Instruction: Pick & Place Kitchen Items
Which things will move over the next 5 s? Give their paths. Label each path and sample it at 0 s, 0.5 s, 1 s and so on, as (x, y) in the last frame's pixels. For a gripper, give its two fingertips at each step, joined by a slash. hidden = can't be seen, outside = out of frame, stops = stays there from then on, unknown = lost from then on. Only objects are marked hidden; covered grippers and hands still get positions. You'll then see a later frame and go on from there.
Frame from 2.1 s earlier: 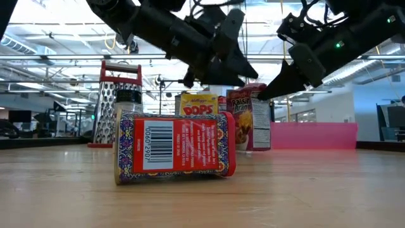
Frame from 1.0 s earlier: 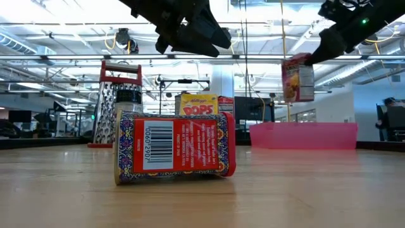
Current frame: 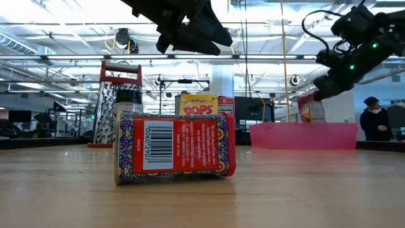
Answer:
purple Raisin Bran cereal box: (312, 113) (314, 117) (316, 121) (319, 127) stops
robot's right gripper: (316, 97)/(316, 97) (319, 103)/(319, 103) (320, 105)/(321, 105) (322, 112)/(328, 110) (321, 112)/(332, 108) (323, 112)/(333, 108) (313, 95)/(323, 93) (291, 66)/(291, 74) (280, 64)/(277, 72) (259, 80)/(260, 86) (240, 97)/(246, 99)

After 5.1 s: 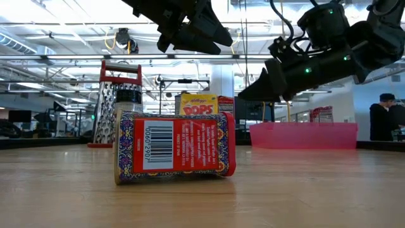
red cereal box: (222, 122) (222, 122) (222, 122) (220, 122) (219, 122) (234, 106) (257, 90) (296, 88) (313, 95) (327, 102) (327, 109)
robot's right gripper: (240, 96)/(246, 99) (239, 95)/(245, 98) (229, 107)/(236, 109) (224, 112)/(231, 113) (227, 113)/(228, 113) (236, 99)/(236, 99) (262, 75)/(262, 75) (299, 76)/(299, 76) (325, 77)/(325, 77) (330, 90)/(330, 90) (326, 96)/(326, 96)

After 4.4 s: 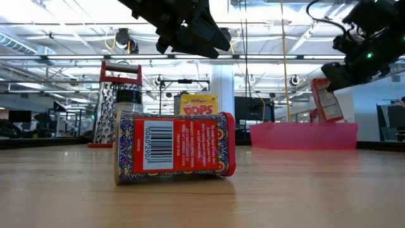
red cereal box: (327, 101) (327, 108) (327, 115) (327, 120) (327, 122) stops
robot's left gripper: (218, 54)/(229, 47) (218, 55)/(229, 48) (218, 55)/(228, 49) (218, 56)/(228, 49) (218, 56)/(228, 49) (218, 56)/(228, 49) (218, 56)/(228, 49) (204, 72)/(215, 67) (184, 90)/(193, 87) (171, 101)/(181, 100) (173, 102)/(184, 102)
robot's right gripper: (329, 88)/(329, 88) (326, 95)/(326, 95) (327, 104)/(328, 104) (328, 103)/(336, 100) (326, 99)/(337, 96) (323, 86)/(331, 83) (294, 67)/(297, 70) (280, 60)/(278, 67) (261, 77)/(260, 85) (238, 94)/(238, 100) (223, 106)/(225, 112)

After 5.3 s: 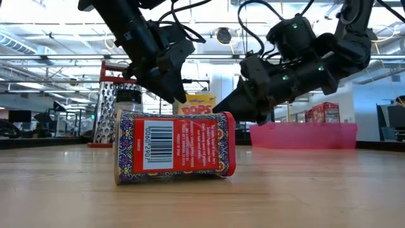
robot's left gripper: (174, 102)/(185, 101) (177, 100)/(188, 100) (182, 98)/(193, 97) (185, 97)/(196, 95) (186, 97)/(196, 95) (185, 97)/(196, 95) (185, 97)/(196, 95) (186, 97)/(197, 94) (186, 97)/(196, 95) (186, 97)/(197, 94) (178, 102)/(187, 101)
robot's right gripper: (215, 111)/(218, 117) (213, 112)/(217, 118) (213, 111)/(217, 117) (204, 122)/(207, 126) (203, 113)/(206, 118) (204, 117)/(209, 125) (202, 120)/(208, 128) (199, 127)/(206, 134) (193, 126)/(201, 134) (189, 127)/(197, 134) (174, 145)/(180, 151)

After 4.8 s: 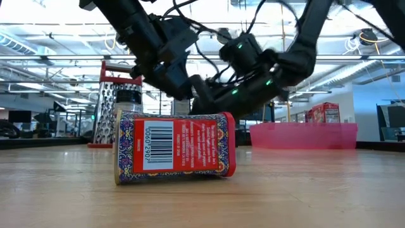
yellow Corn Pops cereal box: hidden hidden hidden (205, 92) (242, 60) (260, 67) (272, 86) (270, 98) (266, 108) (262, 117) (261, 119)
spice jar with purple label: (128, 122) (120, 122) (113, 122) stops
robot's left gripper: (184, 98)/(194, 96) (177, 102)/(187, 101) (186, 90)/(196, 87) (194, 46)/(204, 39) (193, 41)/(204, 33) (193, 42)/(204, 34) (193, 42)/(203, 34) (193, 44)/(203, 38) stops
robot's right gripper: (180, 137)/(188, 145) (178, 144)/(178, 144) (180, 130)/(180, 130) (204, 85)/(204, 85) (250, 42)/(250, 42) (279, 53)/(279, 53) (283, 73)/(283, 73) (275, 90)/(275, 90) (265, 100)/(265, 100) (267, 106)/(267, 106) (263, 110)/(264, 109)

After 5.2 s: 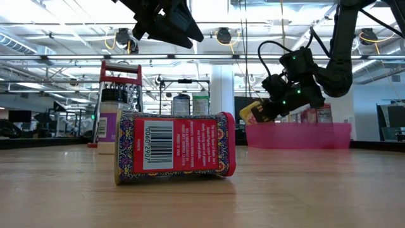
yellow Corn Pops cereal box: (260, 120) (264, 122) (268, 123) (273, 125) (277, 126) stops
bottle with green label: (201, 118) (201, 118) (201, 118) (201, 118) (201, 118) (201, 118) (199, 118) (200, 118) (207, 113) (217, 102) (237, 92)
robot's left gripper: (193, 45)/(203, 39) (194, 45)/(203, 39) (194, 45)/(204, 38) (194, 45)/(204, 39) (189, 55)/(199, 50) (183, 65)/(194, 61) (183, 66)/(193, 63) (183, 66)/(193, 63) (182, 66)/(192, 64) (182, 73)/(193, 71) (182, 74)/(192, 72)
robot's right gripper: (263, 112)/(265, 111) (270, 107)/(278, 102) (255, 90)/(262, 87) (232, 77)/(234, 81) (218, 85)/(223, 87) (208, 89)/(212, 91) (202, 90)/(206, 93) (203, 95)/(207, 97) (205, 95)/(205, 96) (211, 82)/(211, 82) (237, 63)/(237, 63)

